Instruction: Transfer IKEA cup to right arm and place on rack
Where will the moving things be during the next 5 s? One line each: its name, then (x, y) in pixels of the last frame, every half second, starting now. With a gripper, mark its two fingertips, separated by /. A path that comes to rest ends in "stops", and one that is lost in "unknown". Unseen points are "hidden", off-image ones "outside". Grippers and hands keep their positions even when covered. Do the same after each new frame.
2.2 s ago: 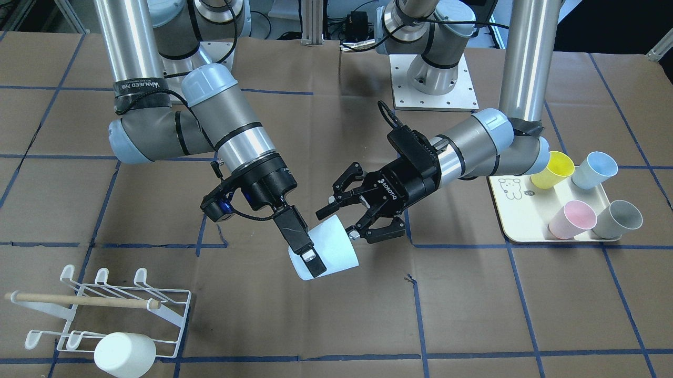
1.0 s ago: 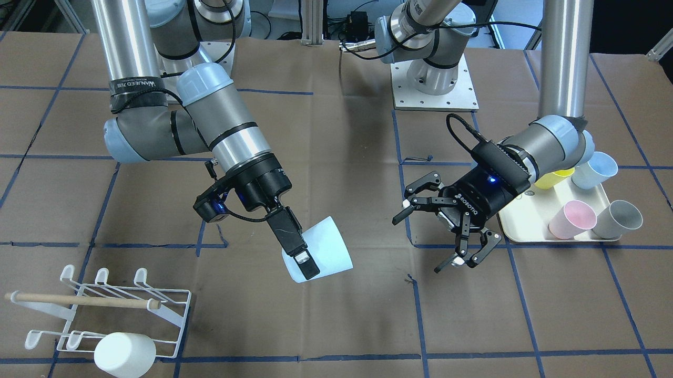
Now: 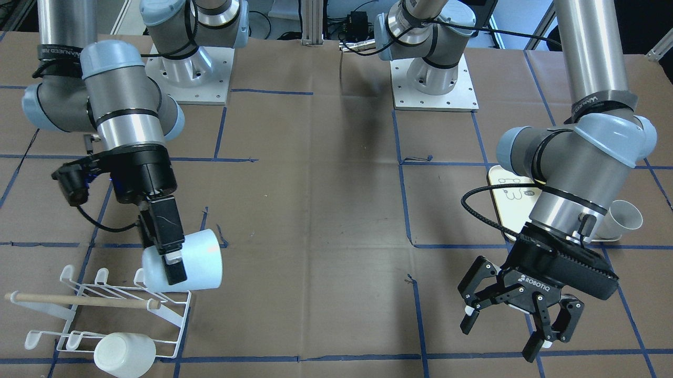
pale blue IKEA cup: (184, 262) (85, 272) (20, 301) (9, 325) (1, 347) (7, 348) (16, 345) (27, 346) (39, 347) (50, 348) (51, 345)
robot's left gripper: (524, 358)/(466, 332) (518, 297)/(465, 285) (507, 221)/(455, 216) (492, 194)/(441, 191) (492, 189)/(442, 187) stops
robot's right gripper: (180, 279)/(171, 282) (88, 285)/(56, 290) (19, 311)/outside outside outside (9, 367)/outside (25, 360)/outside (35, 354)/outside (42, 348)/outside (34, 337)/outside (52, 281)/outside

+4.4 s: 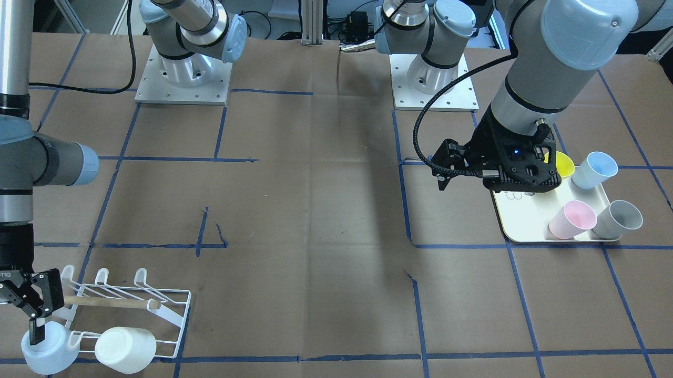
robot's right gripper: (35, 340)/outside (46, 288)/outside (116, 210)/(59, 213) (143, 147)/(91, 150) (170, 126)/(118, 130) (192, 132)/(141, 129) (198, 130)/(148, 127) (198, 122)/(147, 119) (201, 120)/(150, 118) stops

